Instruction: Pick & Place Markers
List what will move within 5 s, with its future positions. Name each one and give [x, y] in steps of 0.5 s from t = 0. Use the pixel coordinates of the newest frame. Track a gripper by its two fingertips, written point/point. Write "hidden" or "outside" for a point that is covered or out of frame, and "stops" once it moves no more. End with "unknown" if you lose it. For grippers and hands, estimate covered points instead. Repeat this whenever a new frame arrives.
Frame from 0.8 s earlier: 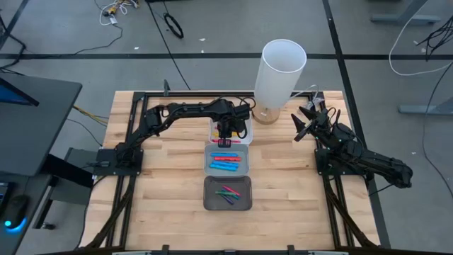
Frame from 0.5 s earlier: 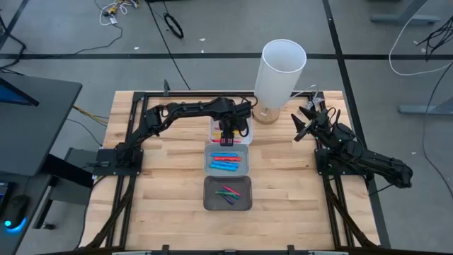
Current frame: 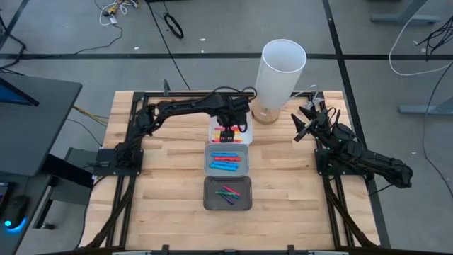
robot's left gripper: [231, 123]/[230, 135] [229, 128]/[229, 142] [207, 137]/[207, 151] [188, 137]/[189, 151] [180, 140]/[180, 154] [178, 142]/[178, 155] [176, 136]/[177, 149] stops

